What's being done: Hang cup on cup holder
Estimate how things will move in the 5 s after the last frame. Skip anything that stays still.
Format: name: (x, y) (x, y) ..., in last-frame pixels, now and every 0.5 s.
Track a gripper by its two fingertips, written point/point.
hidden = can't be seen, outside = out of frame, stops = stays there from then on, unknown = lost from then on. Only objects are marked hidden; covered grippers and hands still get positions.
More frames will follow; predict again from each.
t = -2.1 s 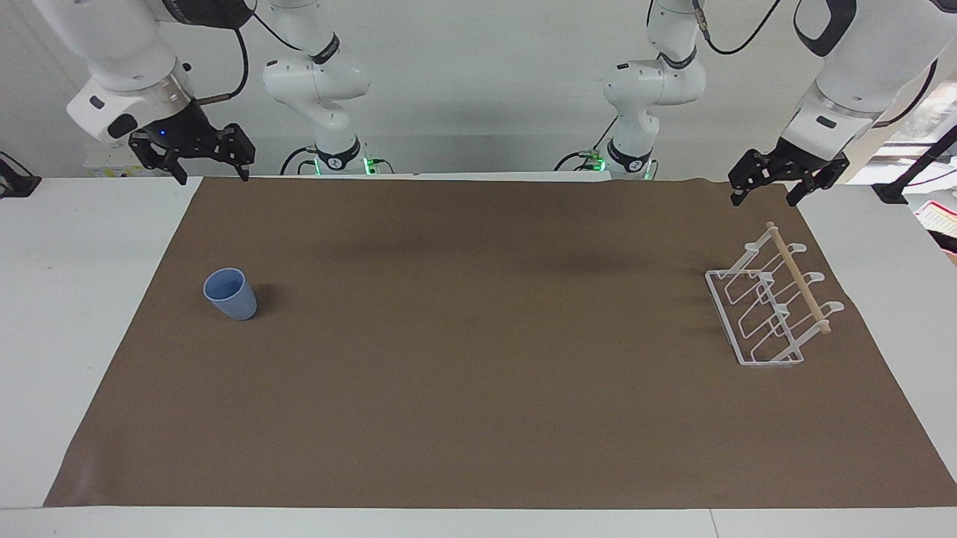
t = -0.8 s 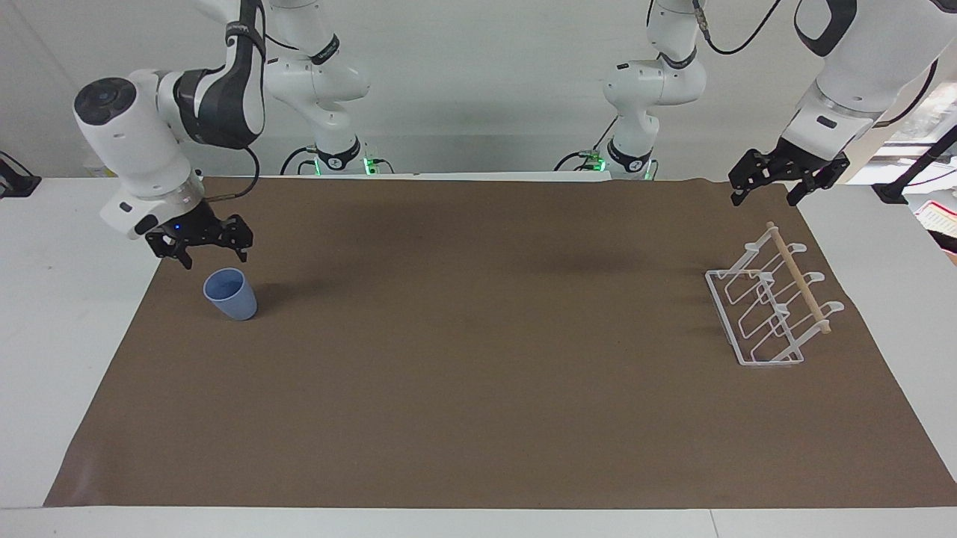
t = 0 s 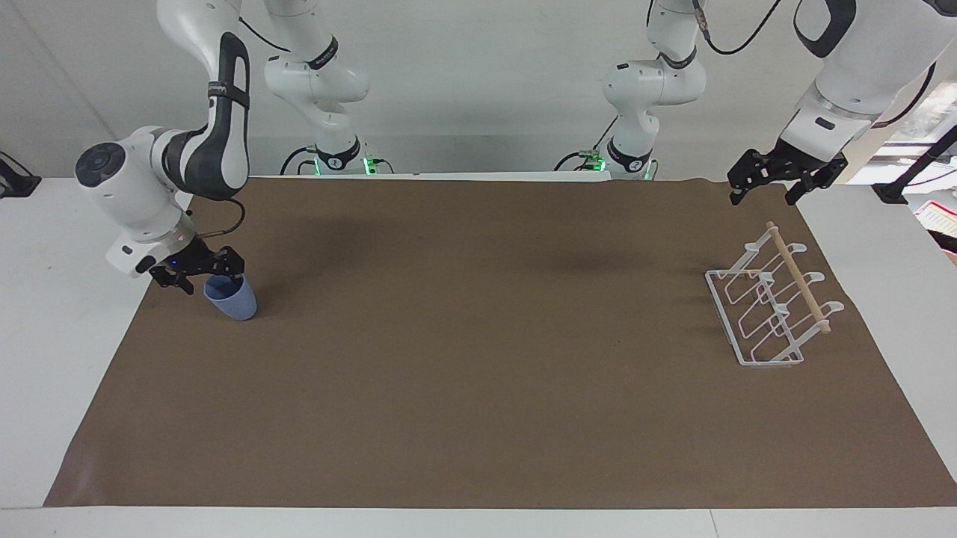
blue plastic cup: (230, 294) (230, 294) (233, 292) (282, 268) (403, 241) (494, 219) (558, 211) stops
robot's left gripper: (738, 199)/(789, 198) (734, 196)/(785, 196) (731, 192)/(781, 190) (727, 193)/(772, 182) (683, 192)/(714, 171) (641, 174)/(655, 143) (631, 182)/(627, 142) (613, 207)/(610, 169) (598, 222)/(597, 187) (596, 236)/(593, 202) (588, 244)/(587, 210)
robot's right gripper: (196, 290)/(240, 283) (197, 296)/(233, 288) (218, 297)/(220, 296) (270, 278)/(272, 277) (393, 251)/(394, 249) (484, 226)/(485, 225) (547, 215)/(548, 214) stops

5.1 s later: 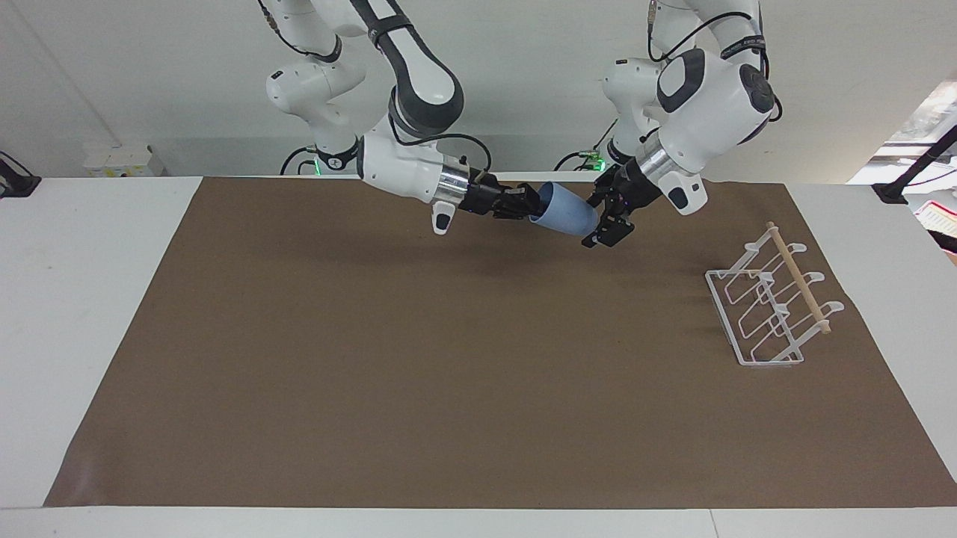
blue plastic cup: (565, 209) (560, 213) (558, 212) (568, 216) (621, 234) (722, 255) (791, 258) (788, 290) (794, 300) (776, 313) (761, 321)
robot's left gripper: (588, 243)/(586, 211) (583, 239)/(582, 216) (578, 238)/(578, 214) (578, 238)/(577, 214) (647, 254)/(649, 230) (757, 262)/(753, 234) (833, 254)/(824, 224) (820, 290)/(813, 260) (827, 300)/(818, 270) (807, 316)/(798, 284) (785, 311)/(772, 269)
robot's right gripper: (552, 214)/(553, 213) (549, 217)/(550, 217) (545, 219)/(554, 214) (490, 234)/(514, 218) (388, 257)/(414, 243) (305, 260)/(351, 245) (218, 193)/(277, 188) (190, 182)/(247, 181) stops

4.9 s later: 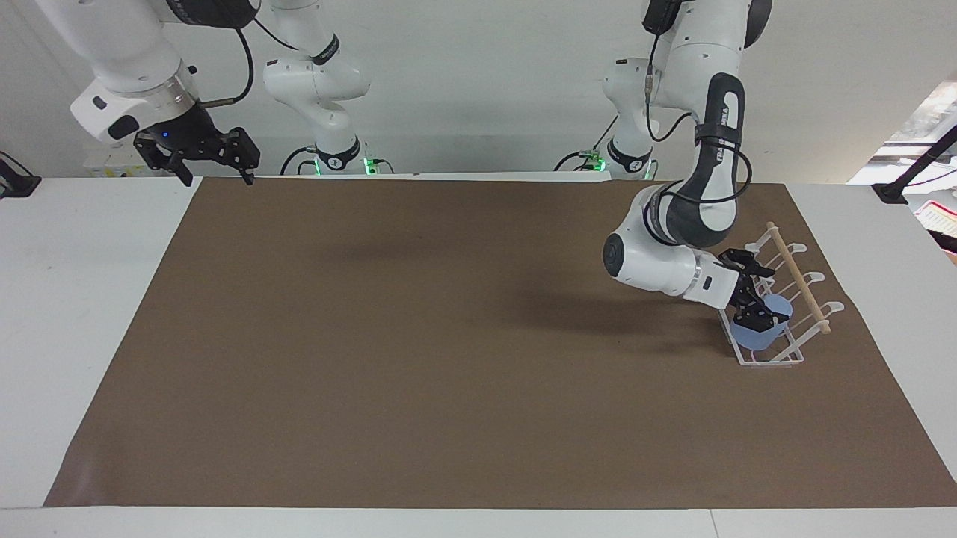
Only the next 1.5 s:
robot's left gripper: (787, 316)/(774, 275) (795, 277)/(794, 232) (743, 273)/(764, 235) (751, 222)/(793, 206)

